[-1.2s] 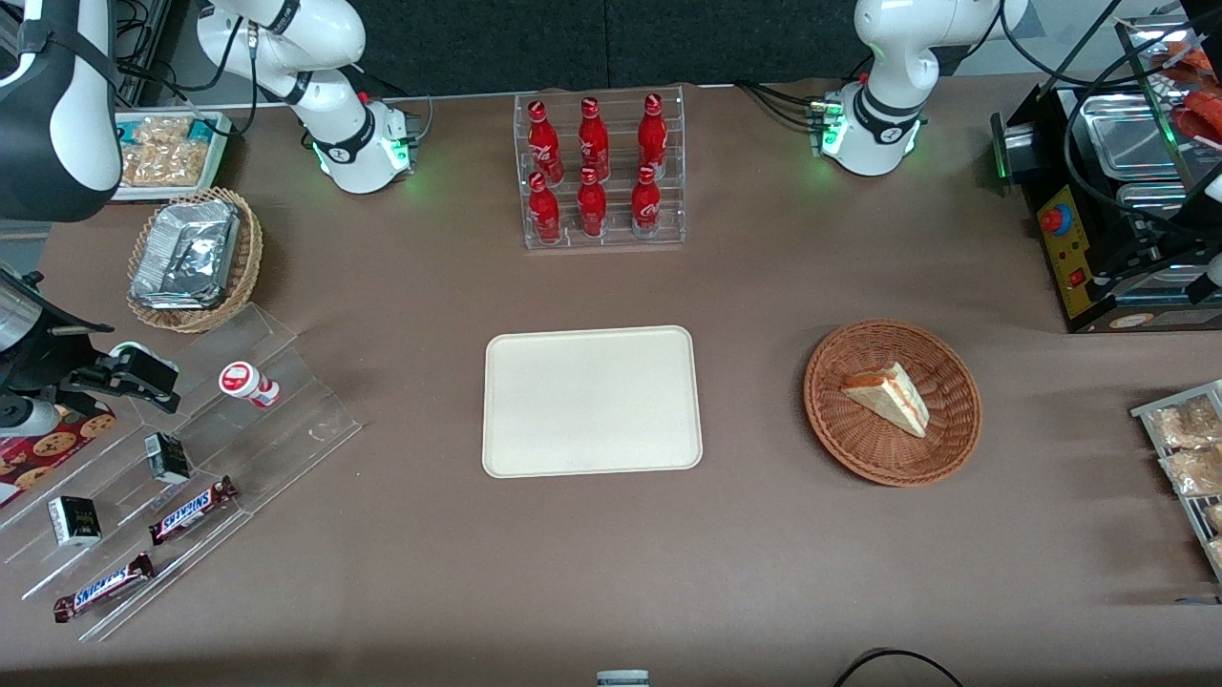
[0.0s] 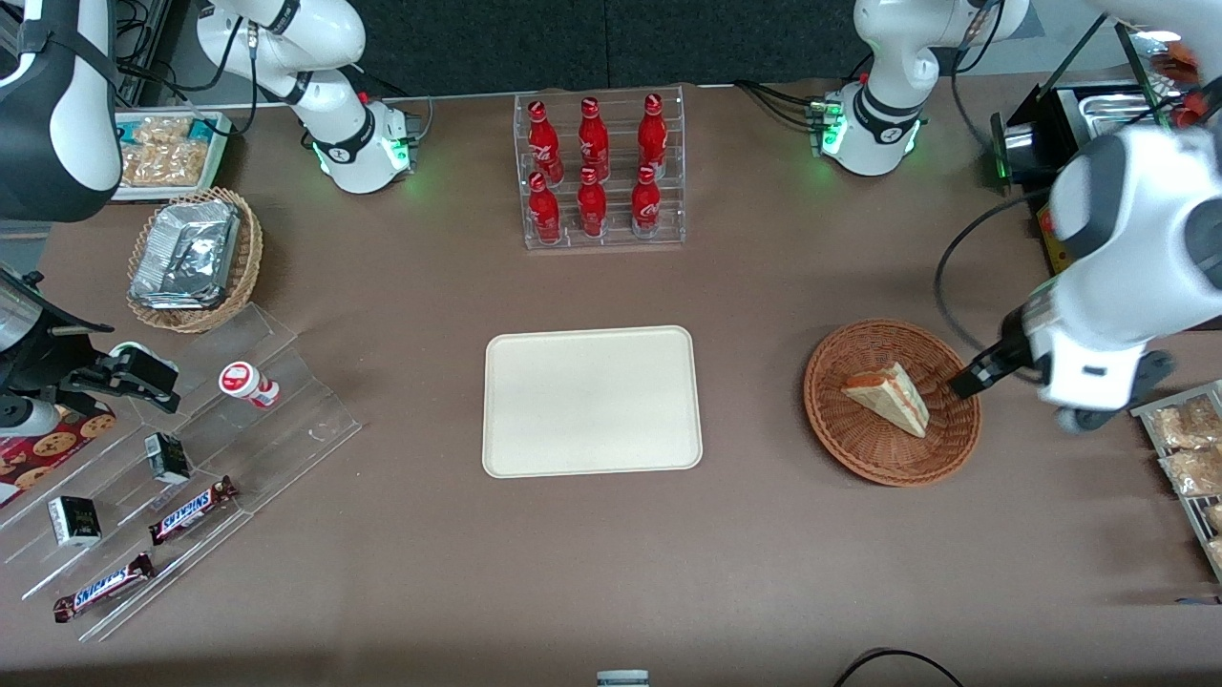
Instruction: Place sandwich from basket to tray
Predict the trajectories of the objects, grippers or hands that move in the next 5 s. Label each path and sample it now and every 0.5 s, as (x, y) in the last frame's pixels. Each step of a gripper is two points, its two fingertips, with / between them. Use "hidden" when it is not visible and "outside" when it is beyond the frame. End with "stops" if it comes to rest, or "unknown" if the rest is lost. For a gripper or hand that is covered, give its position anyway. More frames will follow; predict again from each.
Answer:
triangular sandwich: (890, 397) (890, 397) (890, 397) (888, 396) (882, 394) (787, 380) (664, 374) (595, 380) (578, 385) stops
gripper: (956, 385)/(1008, 347) (900, 411)/(933, 371) (888, 403)/(914, 363) (881, 405)/(903, 372) (888, 396)/(897, 384) (787, 364)/(800, 355) (647, 347)/(656, 346) (588, 368)/(597, 370) (582, 378)/(590, 378) (566, 381)/(607, 379) (684, 396)/(745, 392)

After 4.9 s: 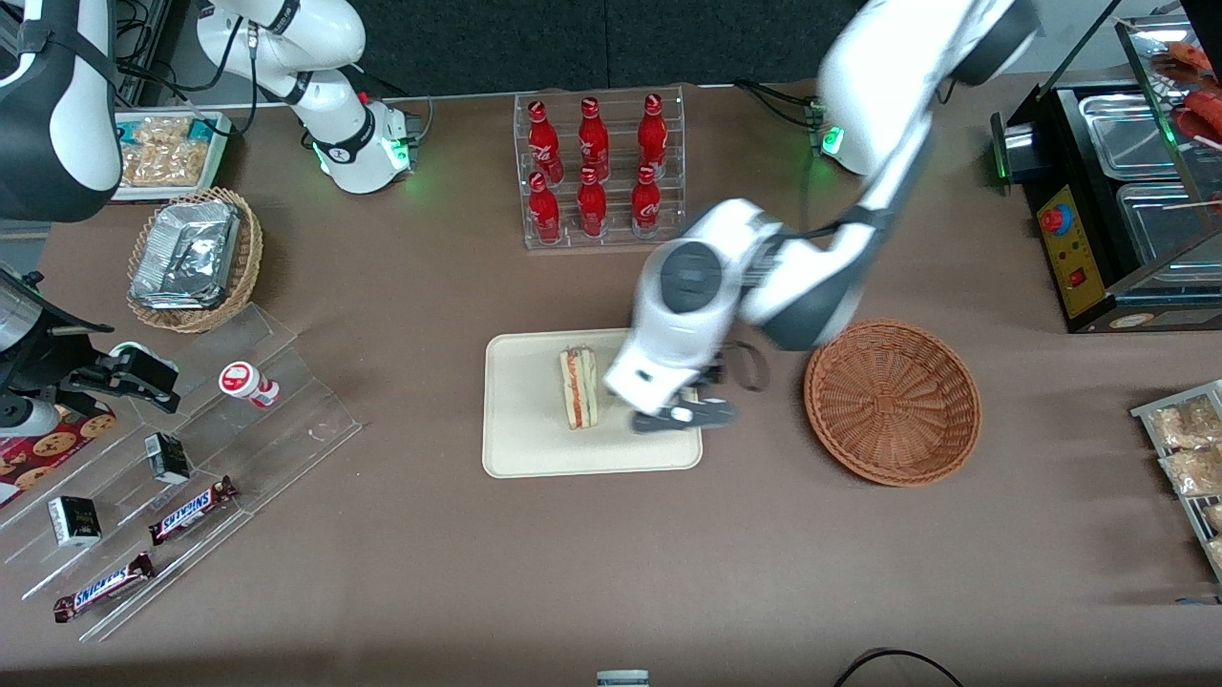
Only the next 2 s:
gripper: (638, 395)/(697, 388) (831, 381)/(894, 383) (960, 346)/(1029, 344) (1026, 305)/(1106, 299) (1042, 288)/(1125, 282)

